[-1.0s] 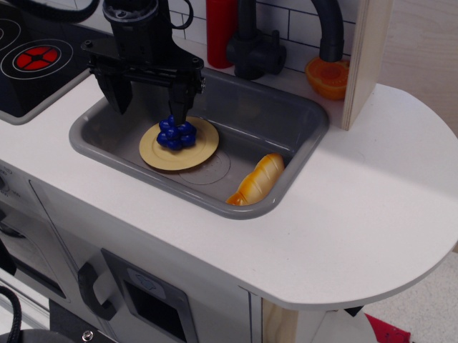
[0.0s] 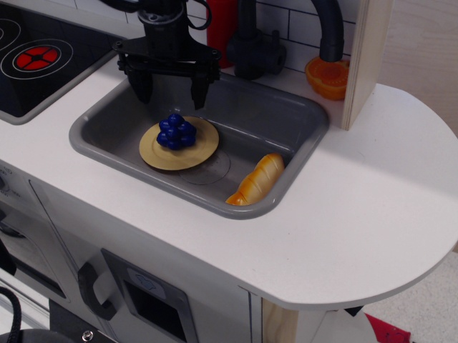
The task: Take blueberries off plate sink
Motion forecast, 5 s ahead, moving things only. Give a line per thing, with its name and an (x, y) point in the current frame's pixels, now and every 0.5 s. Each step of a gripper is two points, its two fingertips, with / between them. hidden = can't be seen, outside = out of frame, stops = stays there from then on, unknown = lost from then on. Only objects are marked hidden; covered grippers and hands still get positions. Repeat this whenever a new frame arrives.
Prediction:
blue toy blueberry cluster: (177, 132) (177, 132) (177, 132) (173, 133) (167, 135) (169, 129) (180, 106) (223, 121) (230, 131) (234, 141) (236, 146)
black robot gripper: (146, 103)/(198, 109) (143, 106)/(194, 109) (145, 117)/(194, 117) (145, 132)/(192, 130) (146, 144)/(190, 140) (148, 138)/(192, 133) (157, 115)/(203, 111) (200, 129)/(245, 125) (208, 139)/(253, 135) (209, 146)/(259, 142) (210, 149)/(260, 144)

